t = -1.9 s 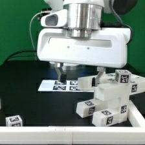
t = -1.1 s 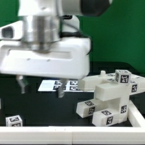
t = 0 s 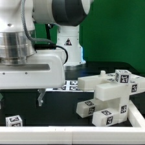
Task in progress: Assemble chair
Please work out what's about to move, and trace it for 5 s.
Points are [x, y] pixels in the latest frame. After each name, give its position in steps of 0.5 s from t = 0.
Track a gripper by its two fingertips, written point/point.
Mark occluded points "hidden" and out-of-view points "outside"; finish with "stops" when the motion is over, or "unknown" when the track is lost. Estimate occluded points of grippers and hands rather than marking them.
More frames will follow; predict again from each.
white cube nut with tags: [14, 123] [14, 123] [14, 123] [14, 123] [12, 124] [11, 125] [11, 125] [10, 125] [10, 126] [13, 127] [14, 126]
gripper: [6, 106]/[35, 106] [2, 116]/[32, 116] outside/[28, 121] [2, 121]/[27, 121] [14, 121]/[16, 121] [15, 119]/[15, 119] [7, 112]/[21, 112] [2, 120]/[30, 120] outside/[26, 123] outside/[26, 124] outside/[21, 127]

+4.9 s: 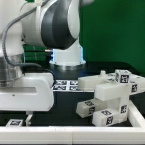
white cube nut with tags: [14, 127] [12, 122] [22, 102] [33, 99] [31, 96] [29, 94] [29, 92] [33, 92] [35, 93] [35, 94] [35, 95]
gripper: outside/[23, 127] [3, 126]/[15, 127] [18, 101]/[29, 101] [28, 97]/[38, 96] [31, 93]/[41, 92] [21, 92]/[32, 91] [24, 93]/[33, 91] [25, 93]/[31, 89] [29, 96]/[33, 92] [28, 98]/[33, 93] [26, 90]/[44, 85]

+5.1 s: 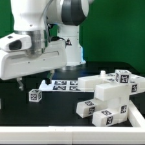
gripper: [25, 90]/[45, 85] [23, 89]/[45, 87] [26, 90]/[45, 92] [29, 90]/[47, 92] [30, 89]/[49, 90] [26, 90]/[45, 91] [27, 90]/[45, 92] [27, 89]/[45, 91] [26, 91]/[44, 94] [27, 94]/[44, 97] [32, 95]/[39, 96]

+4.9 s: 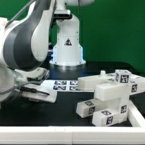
white cube nut with tags: [35, 96] [37, 86] [51, 54] [67, 54] [83, 54] [94, 60] [102, 65] [105, 65] [102, 66] [103, 67] [103, 68]
gripper: [31, 95]/[40, 96] [33, 89]/[41, 90] [46, 57]/[55, 56] [50, 57]/[60, 56] [80, 54]/[91, 54] [87, 56]/[97, 55] [95, 64]/[106, 64] [100, 66]/[111, 65] [97, 66]/[108, 66] [99, 67]/[109, 67] [98, 68]/[109, 68]

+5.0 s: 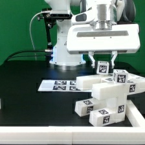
gripper: [98, 68]/[109, 68] [97, 68]/[108, 68] [91, 69]/[114, 69] [93, 67]/[117, 66] [89, 69]/[113, 68] [96, 69]/[106, 69] [96, 68]/[106, 69] [97, 68]/[106, 70] [91, 68]/[113, 69] [92, 70]/[114, 68] [97, 70]/[111, 68]

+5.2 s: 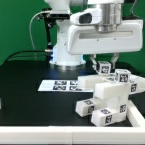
white cube nut with tags: [104, 68] [102, 68] [102, 68] [102, 68] [102, 68] [103, 68] [102, 69] [101, 69] stops
gripper: [99, 70]/[109, 69] [98, 69]/[108, 70] [97, 69]/[111, 71] [93, 69]/[117, 70] [93, 71]/[115, 69] [98, 71]/[108, 70] [98, 71]/[107, 72] [97, 72]/[106, 73] [91, 71]/[113, 72] [93, 72]/[114, 70] [92, 72]/[108, 69]

